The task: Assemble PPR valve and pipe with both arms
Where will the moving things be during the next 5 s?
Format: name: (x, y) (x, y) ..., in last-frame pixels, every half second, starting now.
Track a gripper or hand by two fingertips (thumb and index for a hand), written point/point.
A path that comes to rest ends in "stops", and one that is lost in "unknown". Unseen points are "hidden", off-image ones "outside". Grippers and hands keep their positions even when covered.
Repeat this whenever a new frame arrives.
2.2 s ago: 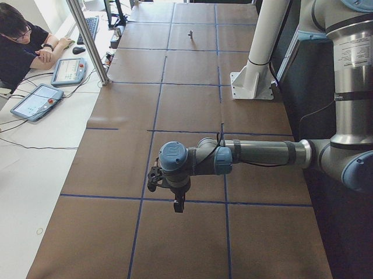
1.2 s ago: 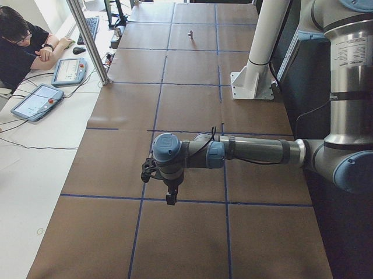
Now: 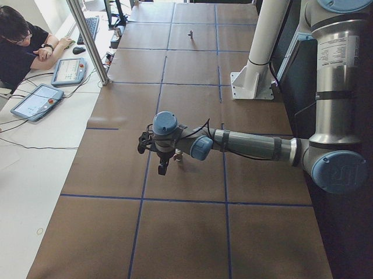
white and brass pipe fitting: (178, 154) (178, 154) (178, 153) (179, 151) (179, 148) (179, 142) (178, 120) (178, 98) (178, 78) (180, 78) (182, 79)
hand on the left: (34, 52)/(41, 60) (37, 54)/(42, 60) (39, 56)/(42, 60) (37, 56)/(39, 61) (34, 56)/(36, 62) stops
robot's left gripper: (164, 173)/(169, 155) (170, 160)/(173, 144) (176, 156)/(179, 142) (178, 157)/(180, 143) (178, 154)/(180, 147) (180, 143)/(181, 136) (178, 112)/(179, 106) (179, 83)/(180, 79) (179, 78)/(180, 73) (183, 77)/(183, 73) (184, 78)/(184, 73)

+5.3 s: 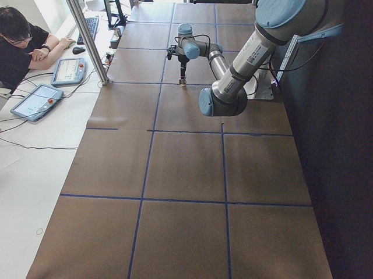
robot's left gripper: (183, 78)/(184, 70) (182, 79)/(183, 69) (178, 96)/(183, 86) (165, 137)/(174, 124) (166, 192)/(173, 173) (178, 202)/(183, 181) stops
robot's right gripper: (195, 6)/(194, 1) (193, 5)/(191, 1) (190, 5)/(188, 1) (186, 4)/(184, 1) (182, 10)/(180, 7) (185, 24)/(184, 20) (189, 31)/(187, 26) (191, 34)/(189, 29) (193, 36)/(190, 30) stops

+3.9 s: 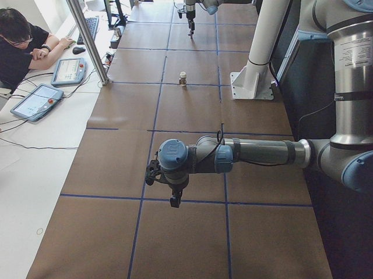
small metal valve: (191, 34) (191, 34) (191, 34) (189, 35) (185, 35) (181, 38) (180, 47) (179, 59) (180, 67) (183, 70) (183, 70)
hand on the left: (30, 53)/(34, 59) (32, 54)/(35, 60) (35, 55)/(37, 61) (34, 56)/(37, 62) (28, 57)/(31, 66) (23, 57)/(27, 68) (25, 55)/(27, 65) (27, 57)/(28, 66) stops
robot's right gripper: (192, 35)/(190, 30) (192, 36)/(190, 30) (192, 36)/(190, 31) (191, 36)/(191, 34) (189, 34)/(188, 32) (180, 39)/(180, 37) (181, 48)/(182, 46) (180, 60)/(182, 58) (179, 68)/(182, 66) (182, 70)/(184, 68) (182, 70)/(185, 68)

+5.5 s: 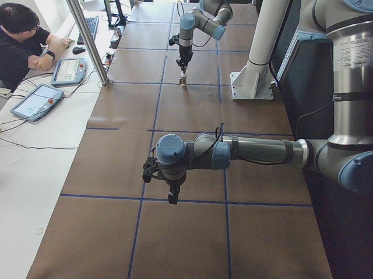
hand on the left: (32, 62)/(34, 68) (32, 61)/(33, 68) (31, 60)/(32, 68) (31, 59)/(31, 67) (30, 58)/(30, 67) (28, 56)/(28, 65) (26, 53)/(27, 64) stops
robot's left gripper: (176, 199)/(180, 178) (176, 199)/(179, 178) (176, 199)/(179, 178) (175, 198)/(179, 177) (175, 199)/(179, 177) (177, 202)/(181, 180) (180, 205)/(182, 184) (182, 209)/(185, 187) (182, 211)/(185, 189) stops
robot's right gripper: (183, 71)/(186, 69) (184, 72)/(187, 70) (184, 72)/(186, 70) (182, 73)/(187, 68) (179, 71)/(186, 64) (170, 60)/(175, 53) (162, 41)/(164, 34) (168, 21)/(166, 15) (182, 8)/(180, 4) (192, 7)/(190, 4) (192, 7)/(190, 3)

